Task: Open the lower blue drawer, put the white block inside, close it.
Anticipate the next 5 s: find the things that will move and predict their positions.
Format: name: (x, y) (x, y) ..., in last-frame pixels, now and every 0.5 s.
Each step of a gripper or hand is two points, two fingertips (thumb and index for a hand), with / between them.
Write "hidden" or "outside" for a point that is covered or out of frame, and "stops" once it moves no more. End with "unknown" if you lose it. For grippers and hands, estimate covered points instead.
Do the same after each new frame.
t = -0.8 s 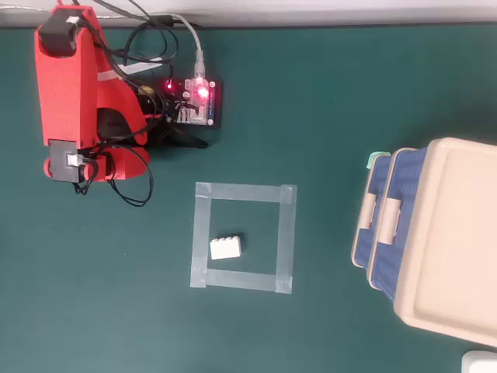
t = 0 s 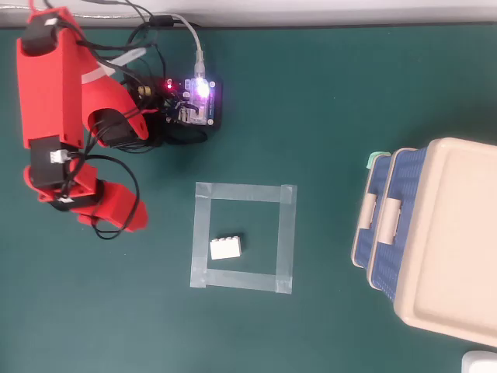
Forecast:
blue drawer with beige handle: (424, 224) (424, 224) (424, 224) (424, 224) (424, 224) (424, 224) (378, 214) (348, 207) stops
human hand: outside outside outside outside (2, 359)/(45, 349) (11, 364)/(53, 357) outside outside outside outside outside
gripper: (116, 215)/(140, 218) (246, 200)/(262, 201) (307, 210)/(315, 207) (366, 219)/(373, 214) (372, 201)/(379, 197) (375, 194)/(381, 190) (340, 190)/(343, 190) (276, 183)/(283, 184) (203, 198)/(213, 220) (216, 232)/(217, 255) (227, 240)/(229, 262)

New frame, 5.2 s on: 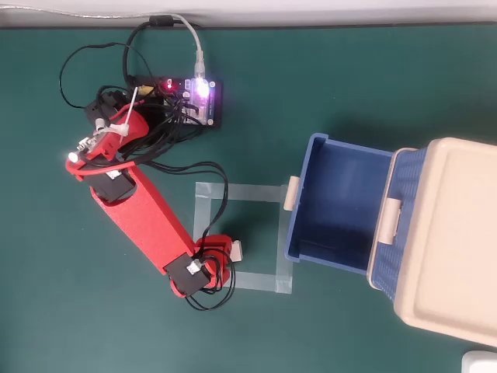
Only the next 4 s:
white block: (227, 252) (243, 250) (347, 221) (328, 211) (328, 211) hidden hidden hidden hidden
blue drawer with beige handle: (349, 207) (349, 207) (349, 207) (349, 207) (349, 207) (422, 224) stops
gripper: (227, 244)/(228, 259) (235, 246)/(238, 259) (337, 219)/(344, 231) (284, 142)/(302, 163) (252, 171)/(276, 172) (338, 202)/(362, 204) (289, 203)/(315, 208) (116, 180)/(142, 183) (115, 155)/(138, 156)

